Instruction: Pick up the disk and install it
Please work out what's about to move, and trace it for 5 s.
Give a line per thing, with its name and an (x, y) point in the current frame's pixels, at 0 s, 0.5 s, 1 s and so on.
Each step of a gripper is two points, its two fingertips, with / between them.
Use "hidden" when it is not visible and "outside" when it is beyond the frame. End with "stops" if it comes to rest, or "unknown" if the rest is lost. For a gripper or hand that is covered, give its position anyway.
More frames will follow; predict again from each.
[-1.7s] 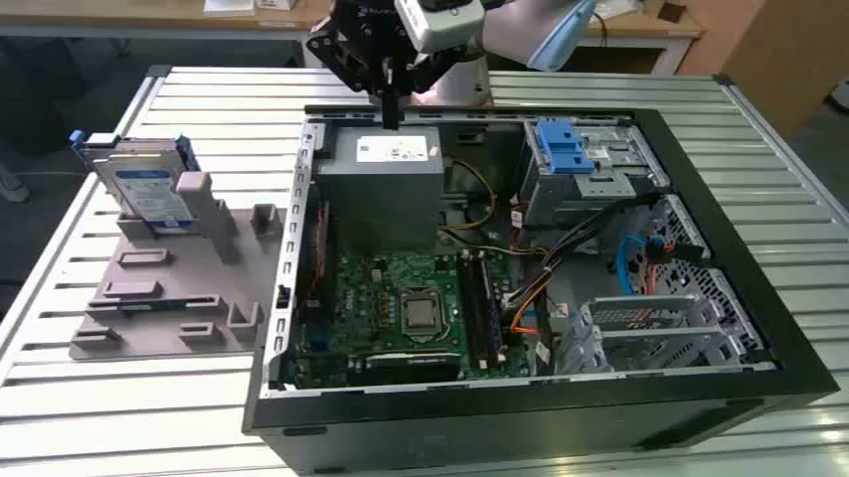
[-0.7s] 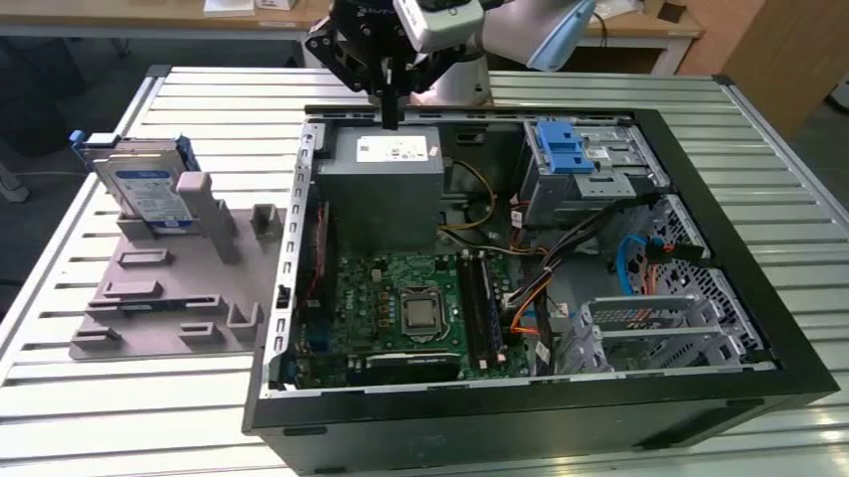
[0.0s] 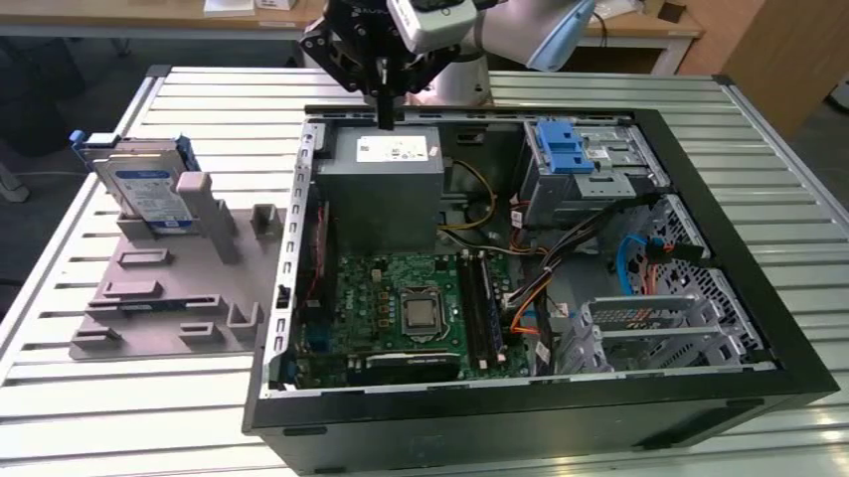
gripper: (390, 128)/(390, 128) (388, 128)/(388, 128) (386, 128)/(385, 128) (383, 128)/(383, 128) (381, 128)/(381, 128) (380, 128)/(379, 128) (377, 128)/(377, 128) (375, 129)/(374, 129) (372, 129)/(371, 129) (368, 129)/(367, 129) (364, 129)/(364, 129)

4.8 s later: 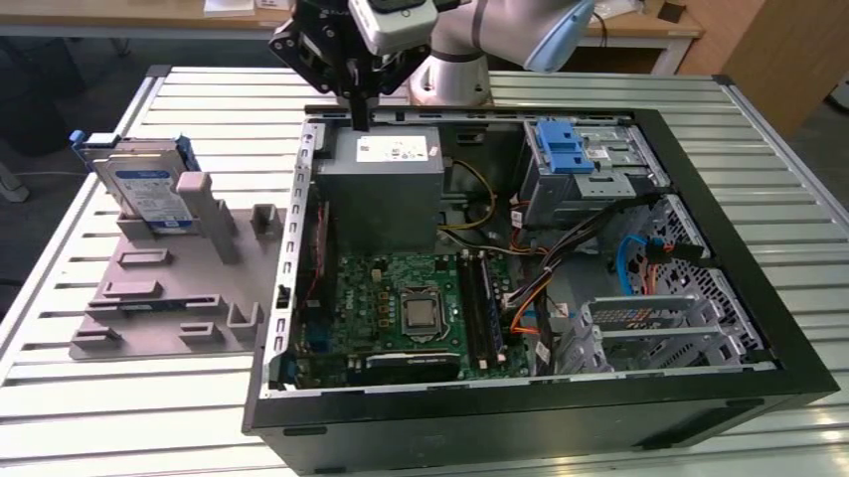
gripper: (366, 129)/(365, 129) (362, 129)/(362, 129) (359, 130)/(358, 130) (355, 130)/(355, 130) (352, 130)/(352, 130) (349, 130)/(349, 130) (346, 130)/(345, 130) (343, 131)/(343, 131) (340, 131)/(340, 131) stops

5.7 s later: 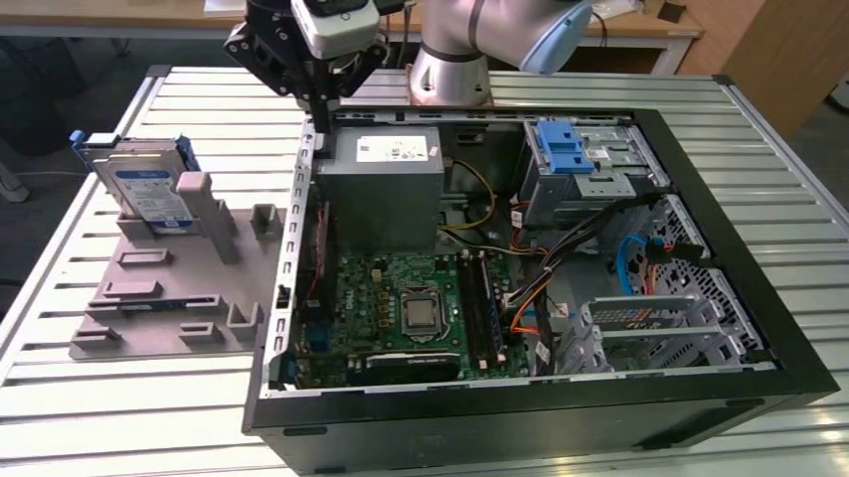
gripper: (330, 132)/(329, 132) (324, 131)/(323, 131) (315, 127)/(315, 127) (306, 126)/(305, 126) (297, 125)/(296, 125) (289, 125)/(289, 125) (282, 125)/(282, 125) (275, 125)/(274, 125) (268, 126)/(267, 126) (261, 126)/(261, 126) (255, 126)/(254, 126)

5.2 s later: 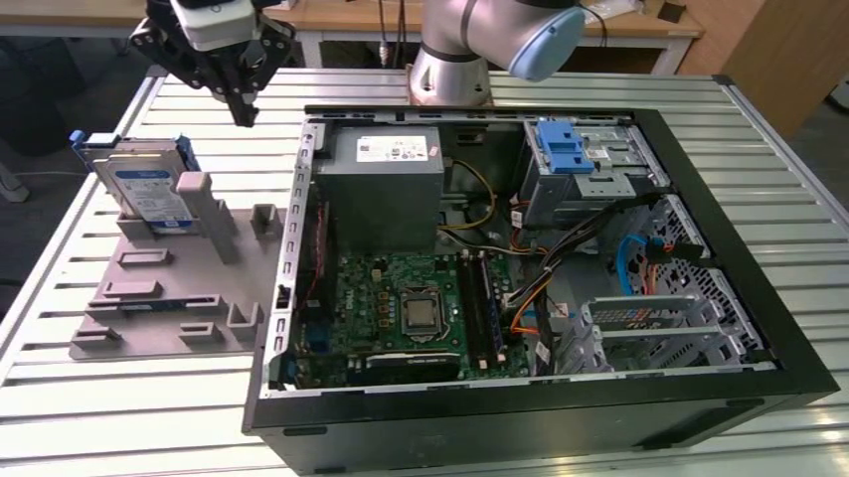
gripper: (252, 126)/(252, 126) (245, 126)/(244, 126) (238, 126)/(237, 126) (231, 126)/(230, 126) (224, 126)/(224, 126) (218, 126)/(217, 126) (208, 125)/(208, 125) (200, 124)/(199, 124) (192, 123)/(192, 123) (185, 123)/(184, 123) (178, 123)/(178, 123)

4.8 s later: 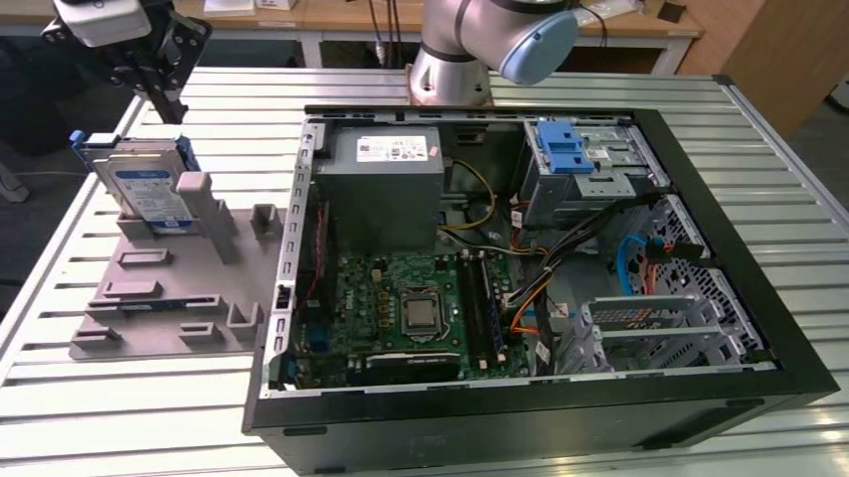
gripper: (181, 123)/(180, 123) (174, 123)/(174, 123) (167, 123)/(167, 123) (159, 123)/(158, 123) (146, 121)/(145, 121) (131, 119)/(131, 119) (118, 118)/(117, 118) (105, 117)/(105, 117) (96, 116)/(96, 116) stops

